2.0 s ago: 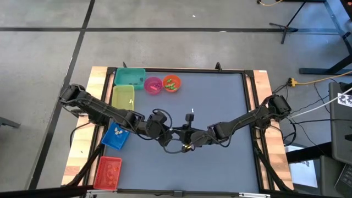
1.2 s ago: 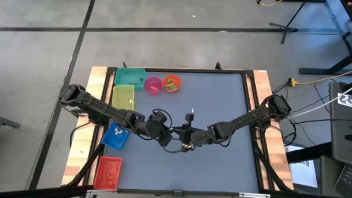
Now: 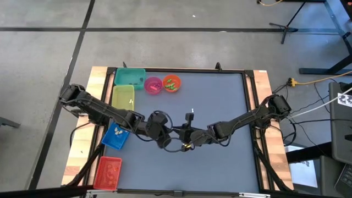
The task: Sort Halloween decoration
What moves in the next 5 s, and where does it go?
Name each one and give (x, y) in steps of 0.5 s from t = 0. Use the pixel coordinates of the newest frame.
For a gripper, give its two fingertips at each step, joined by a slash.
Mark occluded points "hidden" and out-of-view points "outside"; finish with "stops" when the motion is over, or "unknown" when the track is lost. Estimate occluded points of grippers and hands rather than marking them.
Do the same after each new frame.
robot's left gripper: (172, 131)/(172, 131) (172, 130)/(173, 133) (171, 130)/(173, 133) (171, 130)/(173, 133) (172, 131)/(173, 132) (172, 131)/(172, 132) (172, 131)/(172, 132) (172, 131)/(172, 131) (169, 124)/(169, 125) (142, 106)/(142, 106) (131, 99)/(131, 99)
robot's right gripper: (173, 129)/(173, 128) (173, 132)/(173, 131) (173, 132)/(173, 131) (172, 132)/(173, 131) (172, 132)/(173, 131) (172, 132)/(173, 131) (172, 133)/(172, 132) (172, 135)/(172, 129) (179, 131)/(180, 124) (186, 124)/(187, 116) (186, 113)/(187, 106)

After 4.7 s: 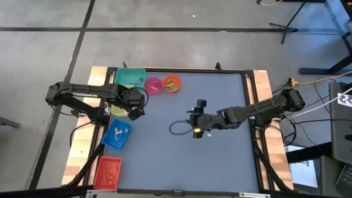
robot's left gripper: (131, 104)/(132, 104) (128, 98)/(129, 99) (126, 103)/(127, 104) (130, 103)/(133, 105) (136, 103)/(138, 105) stops
robot's right gripper: (186, 119)/(187, 112) (186, 110)/(187, 103) (186, 108)/(187, 102) (189, 105)/(192, 99) (195, 107)/(199, 103) (192, 110)/(197, 107) (191, 111)/(196, 108) stops

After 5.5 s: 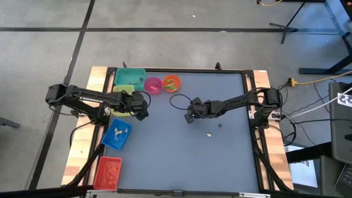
robot's left gripper: (137, 103)/(139, 105) (137, 103)/(140, 105) (143, 103)/(145, 105) (161, 110)/(163, 112) (165, 110)/(167, 111) stops
robot's right gripper: (194, 111)/(194, 111) (190, 112)/(191, 111) (182, 116)/(182, 115) (174, 113)/(174, 112) (168, 110)/(168, 109) (166, 111)/(166, 110) stops

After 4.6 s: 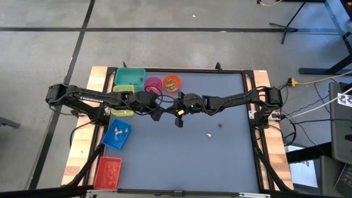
robot's left gripper: (166, 110)/(167, 111) (166, 110)/(167, 111) (160, 110)/(160, 112) (155, 113)/(156, 117) (149, 122)/(148, 126) (148, 122)/(147, 126) (145, 123)/(144, 127) stops
robot's right gripper: (166, 111)/(166, 109) (166, 113)/(167, 108) (172, 116)/(173, 111) stops

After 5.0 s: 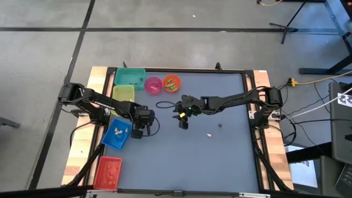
robot's left gripper: (145, 125)/(145, 126) (145, 125)/(145, 126) (150, 123)/(150, 124) (142, 109)/(142, 110) (127, 104)/(127, 105) (125, 103)/(126, 106) (126, 103)/(127, 107) (127, 103)/(128, 107) stops
robot's right gripper: (173, 116)/(174, 111) (173, 116)/(174, 111) (173, 116)/(174, 111) (173, 116)/(174, 111) (173, 116)/(174, 111) (173, 116)/(174, 111) (183, 120)/(183, 115) (204, 134)/(203, 129) (210, 135)/(210, 130) (211, 138)/(211, 133) (208, 139)/(208, 134)

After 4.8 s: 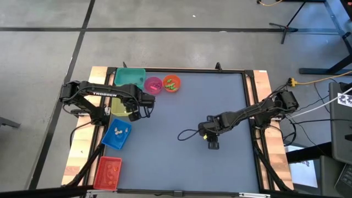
robot's left gripper: (129, 103)/(130, 107) (129, 103)/(131, 107) (130, 103)/(131, 107) (131, 103)/(132, 107) (134, 103)/(135, 107) (147, 106)/(149, 110) (162, 122)/(163, 125) (170, 130)/(170, 134) (176, 134)/(174, 138) (176, 136)/(174, 140) (177, 138)/(175, 142)
robot's right gripper: (207, 139)/(207, 134) (207, 139)/(208, 134) (206, 140)/(207, 135) (206, 140)/(207, 136) (206, 139)/(207, 137) (198, 137)/(198, 135) (187, 131)/(186, 128) (183, 135)/(182, 132) (178, 142)/(178, 140) (175, 142)/(175, 140) (174, 139)/(174, 137)

